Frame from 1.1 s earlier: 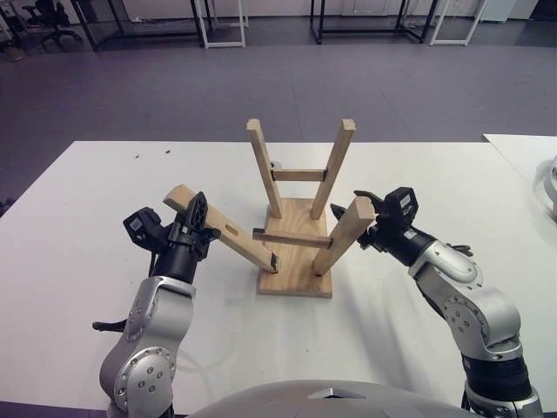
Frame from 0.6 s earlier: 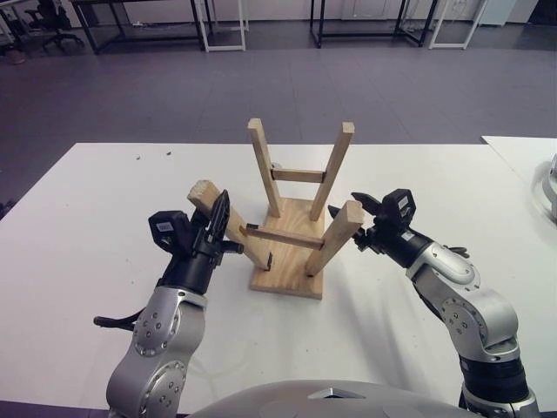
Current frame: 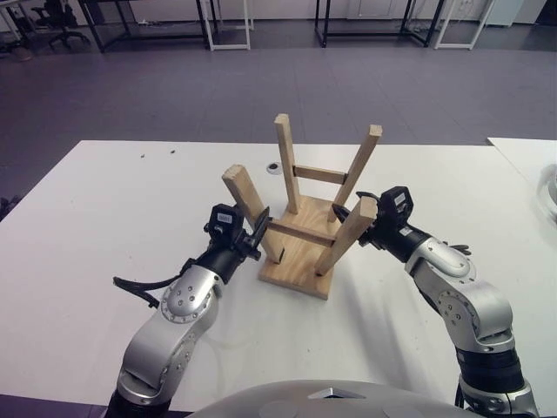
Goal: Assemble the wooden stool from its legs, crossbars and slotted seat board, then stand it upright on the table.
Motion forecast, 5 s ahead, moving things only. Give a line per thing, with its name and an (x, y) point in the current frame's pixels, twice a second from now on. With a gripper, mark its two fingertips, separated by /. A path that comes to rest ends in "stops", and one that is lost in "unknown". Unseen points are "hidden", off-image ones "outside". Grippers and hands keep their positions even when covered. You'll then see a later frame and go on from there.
wooden stool: (304, 218) (306, 216) (306, 216) (308, 216) (312, 211) (307, 218) (295, 233) (298, 229) (303, 220) stops
wooden stool leg: (256, 217) (258, 215) (259, 216) (264, 217) (267, 217) (256, 217) (232, 220) (241, 205) (257, 181) (261, 194) (259, 208)
left gripper: (269, 206)/(242, 207) (259, 121)/(224, 115) (255, 69)/(219, 57) (281, 89)/(251, 76) (283, 67)/(255, 55) (254, 165)/(229, 152) (205, 245)/(181, 225) (232, 275)/(210, 254) (231, 262)/(201, 253) (235, 257)/(205, 239) (233, 261)/(210, 230)
right gripper: (332, 205)/(356, 192) (362, 127)/(386, 118) (370, 94)/(394, 86) (348, 140)/(368, 129) (373, 95)/(386, 87) (346, 173)/(356, 160) (322, 258)/(332, 234) (359, 238)/(376, 223) (366, 256)/(387, 244) (370, 248)/(390, 233) (368, 248)/(385, 225)

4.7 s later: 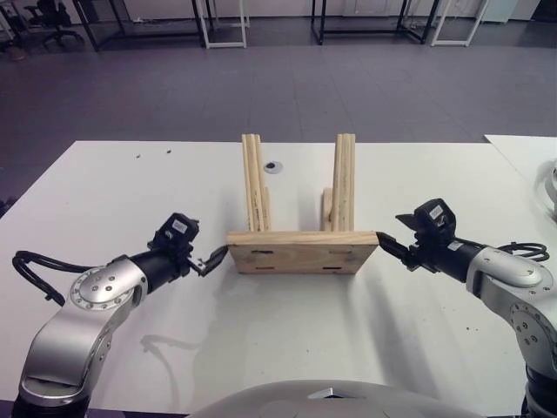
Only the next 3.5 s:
wooden stool: (301, 221) (301, 223) (297, 226) (295, 217) (301, 216) (286, 250) (280, 249) (276, 246)
wooden stool leg: (259, 207) (259, 209) (256, 212) (249, 215) (246, 258) (226, 310) (221, 311) (218, 307)
left gripper: (228, 246)/(198, 221) (238, 273)/(221, 237) (243, 277)/(229, 245) (238, 244)/(224, 223) (229, 199)/(218, 204) (220, 223)/(211, 238) (216, 206)/(205, 238) (156, 182)/(124, 184)
right gripper: (376, 233)/(395, 216) (362, 262)/(376, 233) (350, 272)/(366, 243) (352, 252)/(369, 231) (379, 199)/(389, 204) (388, 222)/(386, 240) (379, 189)/(372, 211) (426, 174)/(457, 186)

